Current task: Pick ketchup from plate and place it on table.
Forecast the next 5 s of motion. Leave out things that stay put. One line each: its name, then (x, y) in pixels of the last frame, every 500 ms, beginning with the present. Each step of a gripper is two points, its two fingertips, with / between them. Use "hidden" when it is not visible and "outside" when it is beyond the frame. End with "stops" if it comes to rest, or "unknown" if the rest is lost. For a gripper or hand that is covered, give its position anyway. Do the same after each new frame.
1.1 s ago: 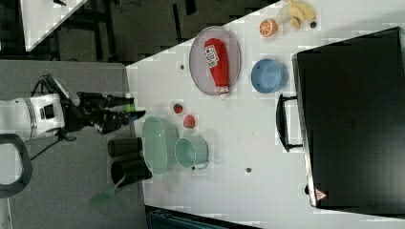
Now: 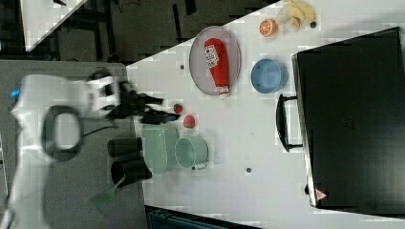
red ketchup bottle: (218, 66) (218, 66) (218, 66) (218, 66) (218, 65) (219, 64) (214, 69) (212, 81) (217, 101) (222, 120) (229, 134)
black robot gripper: (180, 116)/(163, 101) (198, 104)/(180, 95) (215, 91)/(196, 89) (226, 78)/(206, 77) (232, 69)/(211, 69) (232, 65)/(212, 66) (227, 71)/(208, 71) (226, 85)/(207, 83) (231, 106)/(211, 102) (236, 126)/(216, 122) (239, 137)/(218, 131)

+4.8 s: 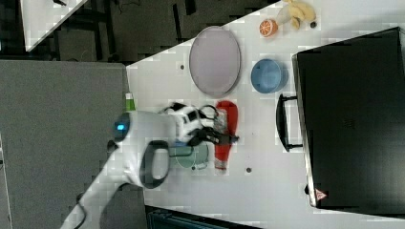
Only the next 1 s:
red ketchup bottle: (225, 132) (235, 136) (245, 140)
black robot gripper: (239, 139)/(218, 133) (239, 134)/(217, 128) (239, 130)/(217, 122)

